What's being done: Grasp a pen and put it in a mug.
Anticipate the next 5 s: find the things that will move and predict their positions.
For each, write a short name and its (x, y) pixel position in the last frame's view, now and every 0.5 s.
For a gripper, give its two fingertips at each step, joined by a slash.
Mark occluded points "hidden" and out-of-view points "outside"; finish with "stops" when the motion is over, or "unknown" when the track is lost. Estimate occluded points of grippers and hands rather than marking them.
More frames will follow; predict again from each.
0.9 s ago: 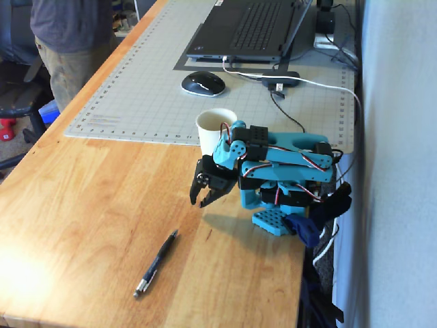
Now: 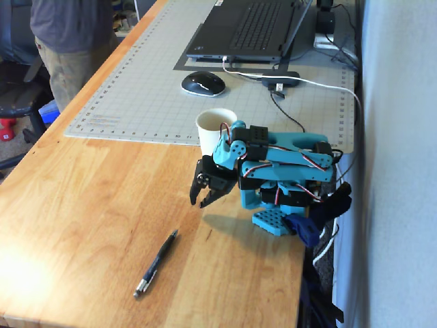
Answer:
black pen with silver clip: (156, 264) (156, 264) (156, 264) (156, 264) (156, 264) (156, 264) (143, 251) (120, 230) (107, 191) (138, 97) (189, 68)
gripper: (198, 209)/(194, 207) (191, 199)/(187, 198) (176, 217)/(154, 215) (173, 239)/(144, 235) (183, 258)/(160, 248) (168, 272)/(144, 261) (165, 273)/(162, 272) (140, 271)/(136, 269) (98, 198)/(97, 195) (132, 87)/(133, 84) (185, 65)/(188, 62)

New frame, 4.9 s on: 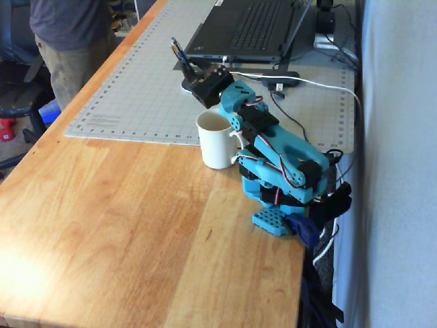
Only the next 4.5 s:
black pen with silver clip: (187, 66) (195, 79) (199, 97) (204, 115) (208, 130) hidden hidden (211, 127) stops
gripper: (179, 60)/(182, 58) (188, 75)/(191, 73) (193, 100)/(195, 97) (196, 113)/(199, 109) (188, 102)/(195, 93) (176, 90)/(179, 81) (152, 131)/(152, 130) (170, 180)/(170, 180) (195, 198)/(195, 198) (199, 200)/(199, 200)

